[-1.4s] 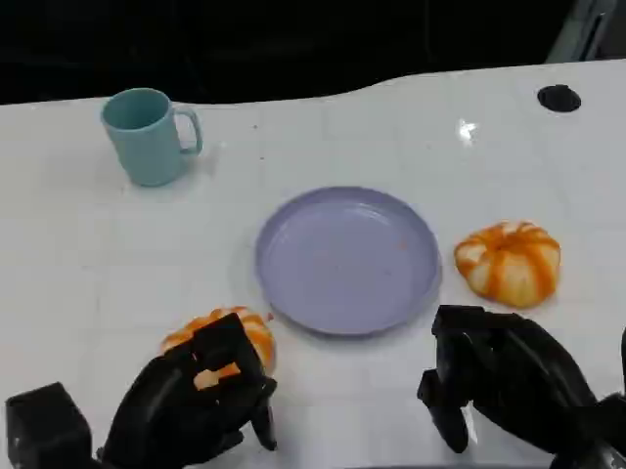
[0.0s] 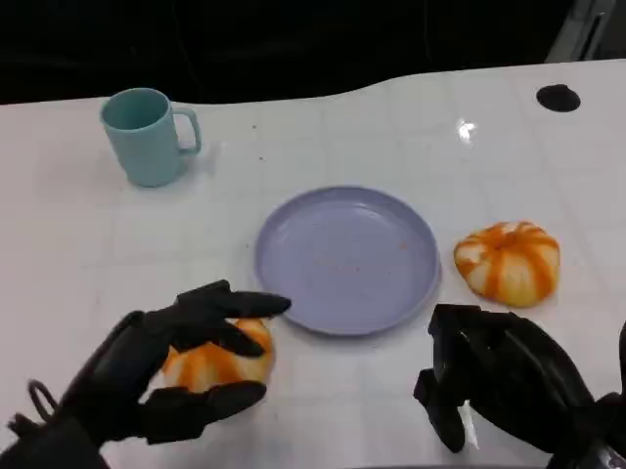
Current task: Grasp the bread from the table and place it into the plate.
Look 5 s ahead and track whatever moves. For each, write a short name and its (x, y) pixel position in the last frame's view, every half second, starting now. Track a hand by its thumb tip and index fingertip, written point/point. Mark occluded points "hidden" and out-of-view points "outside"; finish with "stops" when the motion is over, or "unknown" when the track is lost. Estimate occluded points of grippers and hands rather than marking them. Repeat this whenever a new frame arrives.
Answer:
orange striped bread roll: (217, 356) (217, 356) (217, 356) (220, 356) (228, 347) (212, 322) (215, 288) (261, 246) (318, 233) (333, 252) (333, 276)
left robot hand: (263, 390)/(289, 304) (226, 405)/(258, 273) (219, 405)/(248, 287) (214, 400)/(241, 310) (218, 388)/(243, 314) (195, 362)/(221, 299) (198, 333)/(220, 268) (241, 292)/(264, 226) (296, 276)/(320, 211) (309, 286)/(348, 224) (316, 274)/(348, 183)
right robot hand: (457, 449)/(443, 386) (456, 449)/(442, 385) (455, 447)/(441, 383) (457, 447)/(443, 384) (459, 448)/(445, 383) (459, 448)/(445, 383) (459, 450)/(445, 385) (459, 453)/(446, 388) (460, 459)/(445, 393) stops

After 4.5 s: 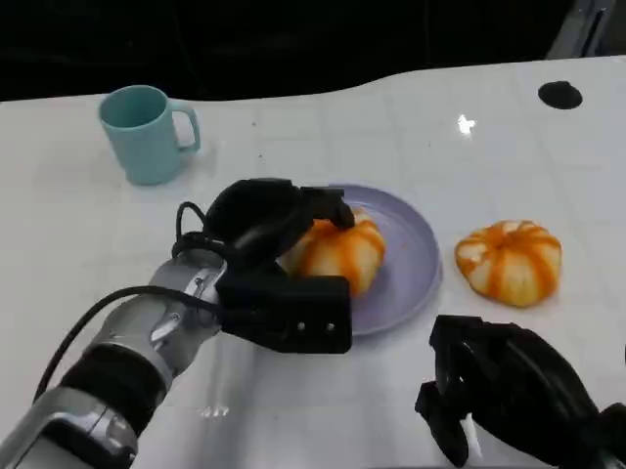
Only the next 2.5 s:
orange striped bread roll: (333, 252) (333, 276) stops
left robot hand: (309, 286)/(348, 224) (316, 274)/(348, 183) (320, 280)/(333, 194) (304, 311)/(308, 291) (288, 443)/(267, 376) (273, 446)/(251, 377)

